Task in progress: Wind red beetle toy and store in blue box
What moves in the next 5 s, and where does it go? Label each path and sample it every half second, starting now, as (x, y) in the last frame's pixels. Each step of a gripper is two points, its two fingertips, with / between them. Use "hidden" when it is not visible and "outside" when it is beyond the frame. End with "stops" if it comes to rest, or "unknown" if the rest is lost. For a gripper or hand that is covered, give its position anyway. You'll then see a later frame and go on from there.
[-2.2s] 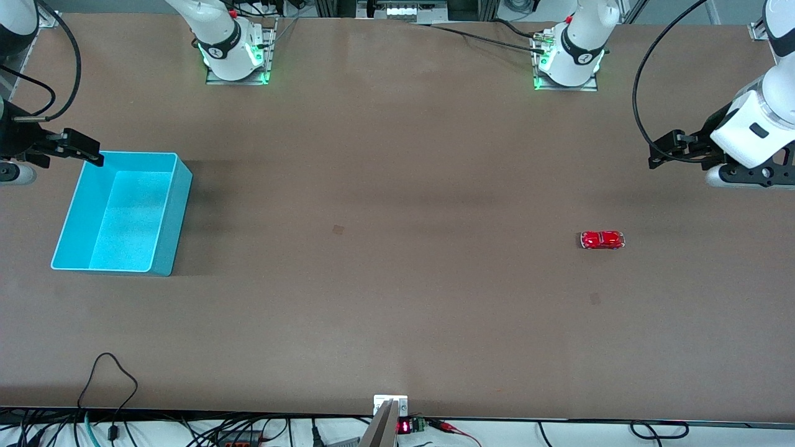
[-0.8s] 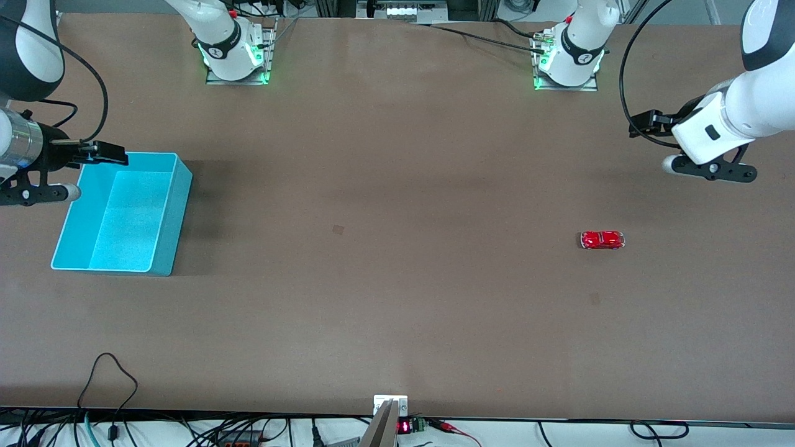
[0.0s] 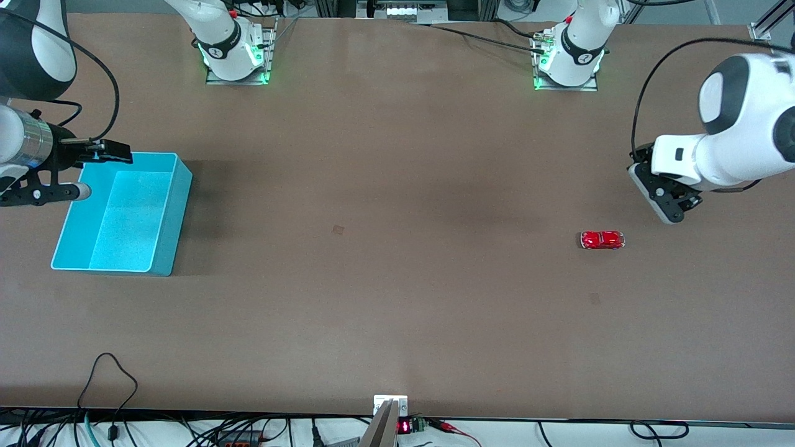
red beetle toy car: (602, 240) (602, 240) (602, 240) (602, 240) (605, 241) (633, 242) (652, 242) (589, 242) (473, 240) (312, 236) (203, 232)
robot's left gripper: (631, 170)/(655, 202) (613, 205)/(629, 237) (609, 222)/(620, 252) (603, 233)/(607, 247) (604, 233)/(608, 247) (636, 234)/(640, 247) (660, 235)/(665, 248) (662, 228)/(670, 259) (689, 212)/(696, 249) (702, 197)/(714, 236) (688, 184)/(708, 224)

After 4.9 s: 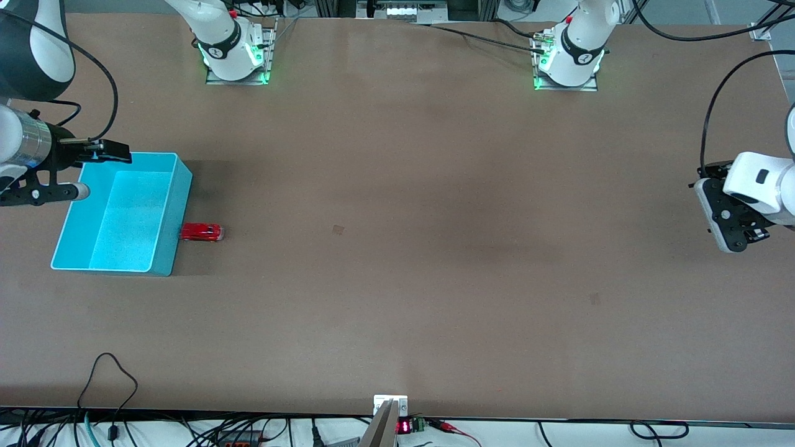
red beetle toy car: (201, 232) (207, 231) (207, 231) (207, 231) (207, 231) (207, 231) (208, 230) (209, 229) (196, 219) (154, 202) (122, 200)
robot's left gripper: (693, 186)/(711, 226) (652, 171)/(686, 205) (635, 170)/(682, 190) (652, 177)/(702, 182) (653, 171)/(704, 174) stops
robot's right gripper: (83, 163)/(128, 158) (84, 163)/(128, 158) (117, 180)/(157, 175) (175, 200)/(208, 185) (187, 220)/(203, 190) (196, 236)/(203, 205) (205, 239)/(210, 210) (205, 236)/(208, 222) (195, 223)/(207, 210) (141, 200)/(160, 195) (101, 198)/(119, 198)

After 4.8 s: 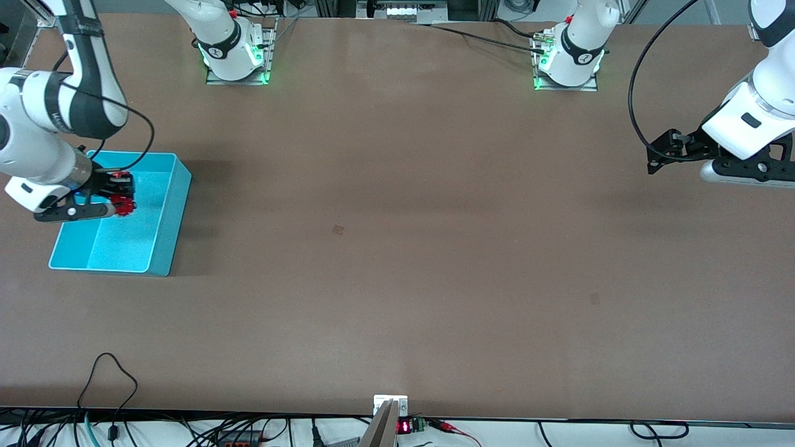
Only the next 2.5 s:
red beetle toy car: (122, 196) (122, 205) (140, 197) stops
robot's right gripper: (112, 195)/(131, 193) (112, 203)/(129, 204) (131, 196)/(146, 197) (134, 192)/(151, 193) (108, 194)/(142, 197) (60, 190)/(104, 189)

